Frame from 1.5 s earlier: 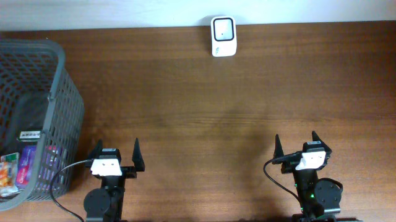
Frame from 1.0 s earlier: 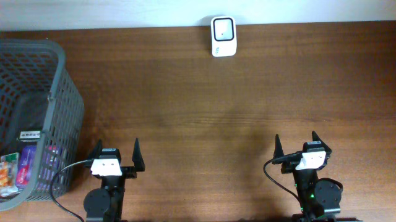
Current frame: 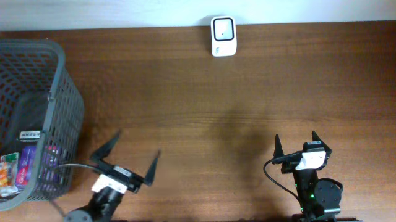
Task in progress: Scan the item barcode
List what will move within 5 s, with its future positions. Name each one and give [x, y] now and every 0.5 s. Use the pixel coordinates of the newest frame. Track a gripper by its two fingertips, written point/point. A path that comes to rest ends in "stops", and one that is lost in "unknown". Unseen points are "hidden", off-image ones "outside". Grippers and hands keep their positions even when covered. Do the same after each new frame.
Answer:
purple Carefree packet: [38, 165] [38, 165] [38, 165] [39, 165] [36, 142] [56, 73] [195, 122] [199, 124] stops
robot's left gripper: [122, 129]/[158, 148] [17, 66]/[69, 55] outside/[5, 112] [27, 167]/[48, 141] [42, 156]/[45, 152] [57, 32]/[60, 29] [189, 114]/[208, 115] [199, 126]/[199, 126] outside/[28, 19] [23, 139]/[37, 111] [38, 148]/[45, 135]

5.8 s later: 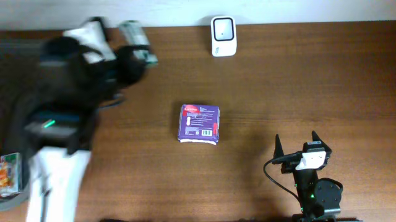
slim dark green box: [139, 43] [181, 75] [224, 106] [241, 118] stops
small orange packet: [4, 175] [4, 175] [4, 175] hidden [4, 175] [4, 175] hidden hidden hidden [2, 144] hidden
robot's left gripper: [143, 52]/[148, 49] [231, 119]/[246, 117] [77, 38]/[113, 22] outside [5, 180]/[25, 158] [4, 179]/[23, 162] [35, 152]/[39, 148] outside/[11, 134] [6, 172]/[11, 166] [8, 153]/[8, 153] [127, 43]/[128, 43]

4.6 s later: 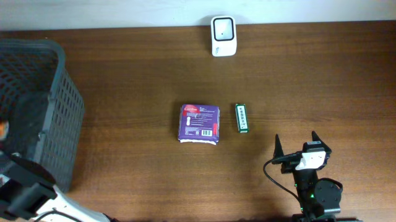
small orange packet: [2, 129] hidden [234, 99] stops
grey plastic basket: [31, 120] [31, 120] [31, 120] [20, 120] [21, 118] [30, 115] [39, 111] [42, 110] [42, 110] [46, 109] [46, 110]
robot's left gripper: outside [168, 51]/[169, 51] [216, 85]/[233, 85] [92, 65]/[124, 51] [38, 69]/[55, 50] outside [54, 88]/[54, 88] [79, 101]/[107, 85] [84, 100]/[106, 96] [61, 76]/[86, 70] [116, 114]/[116, 114]

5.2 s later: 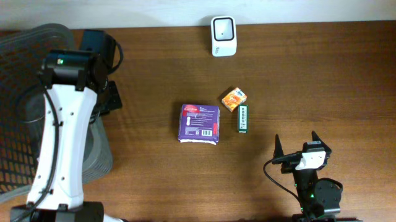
white box with green label: hidden hidden hidden hidden hidden [45, 154] hidden hidden hidden [67, 102] [150, 75]
robot's left gripper: [97, 112]/[97, 112] [27, 83]/[27, 83] [77, 50]/[77, 50] [24, 69]/[62, 53] [29, 120]/[65, 110] [33, 153]/[64, 138] [44, 169]/[70, 154] [48, 162]/[65, 153] [53, 161]/[53, 161] [48, 81]/[48, 81] [197, 74]/[197, 74]

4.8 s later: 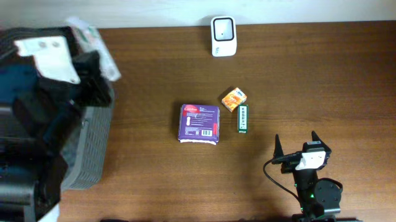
white box with green label: [94, 49] [235, 115] [234, 120] [233, 125] stops
grey plastic basket: [53, 110] [53, 110] [53, 110] [53, 110] [42, 108] stops
robot's left gripper: [101, 53]/[101, 53] [232, 107]/[232, 107] [180, 103]/[210, 103] [131, 92]/[162, 92] [87, 92]/[119, 86] [169, 99]/[206, 102] [167, 108]/[203, 112] [171, 102]/[208, 105] [160, 88]/[196, 86] [131, 88]/[166, 80] [128, 90]/[163, 82]
robot's right gripper: [278, 136]/[311, 133] [278, 136]/[311, 133] [278, 136]/[311, 133] [278, 136]/[311, 133] [278, 136]/[311, 133] [278, 136]/[311, 133] [278, 136]/[311, 133] [260, 144]/[292, 126] [255, 117]/[280, 99] [233, 124]/[255, 130] [248, 116]/[265, 115]

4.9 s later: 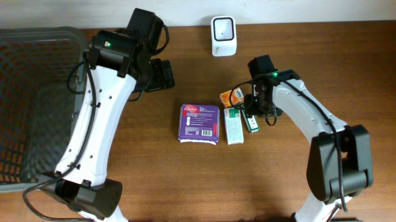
slim dark green box: [250, 118] [250, 118] [247, 125] [248, 120] [270, 121] [283, 121] [277, 120] [263, 120] [247, 123] [279, 125] [270, 128]
white box with green label: [233, 125] [233, 125] [233, 125] [243, 122] [243, 122] [243, 122] [243, 122] [244, 122] [248, 123] [285, 121] [286, 121]
robot's right gripper: [250, 113]/[267, 112] [244, 120]/[257, 119] [244, 127]/[250, 127] [243, 124]/[255, 127] [252, 119]/[261, 119] [277, 112]/[295, 113] [262, 126]/[269, 127] [267, 120]/[275, 122] [235, 123]/[238, 124] [275, 119]/[288, 123] [259, 119]/[270, 120]

